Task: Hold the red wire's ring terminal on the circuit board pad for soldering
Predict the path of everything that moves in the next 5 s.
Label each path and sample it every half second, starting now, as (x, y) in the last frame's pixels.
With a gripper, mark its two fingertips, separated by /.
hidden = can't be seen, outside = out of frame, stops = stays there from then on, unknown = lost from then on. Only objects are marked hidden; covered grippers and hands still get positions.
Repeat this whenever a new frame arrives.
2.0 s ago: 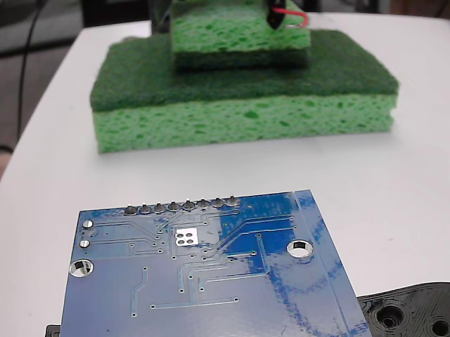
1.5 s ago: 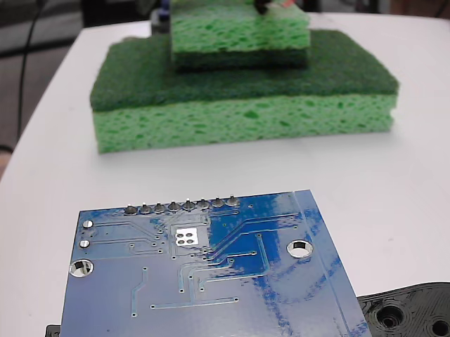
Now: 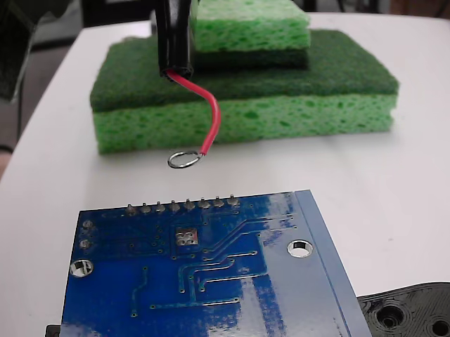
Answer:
red wire with ring terminal: (207, 116) (211, 136) (215, 156) (216, 170) (212, 176) (208, 183) (207, 185) (207, 185) (207, 185) (207, 185) (219, 137)
metal soldering iron: hidden hidden hidden hidden hidden hidden (323, 171) (321, 182) (320, 189) hidden hidden
black gripper: (176, 79)/(9, 100) (178, 96)/(9, 118) (180, 113)/(8, 137) (180, 125)/(8, 149) (177, 132)/(7, 153) (174, 138)/(7, 157) (174, 141)/(9, 160) (173, 142)/(9, 161) (173, 142)/(9, 161) (174, 142)/(9, 162) (187, 102)/(18, 120)

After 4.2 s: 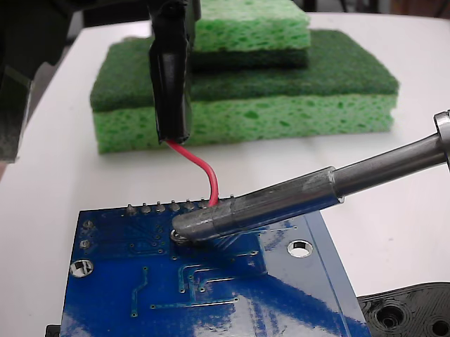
red wire with ring terminal: (207, 185) (207, 185) (228, 105) (279, 20) (277, 7) (283, 8) (283, 14) (284, 17) (286, 16) stops
black gripper: (174, 142)/(9, 161) (174, 143)/(9, 163) (195, 76)/(24, 92) (253, 22)/(98, 27) (257, 17)/(138, 18) (263, 21)/(144, 19) (263, 27)/(146, 23) (264, 29)/(147, 25) (266, 29)/(149, 25) stops

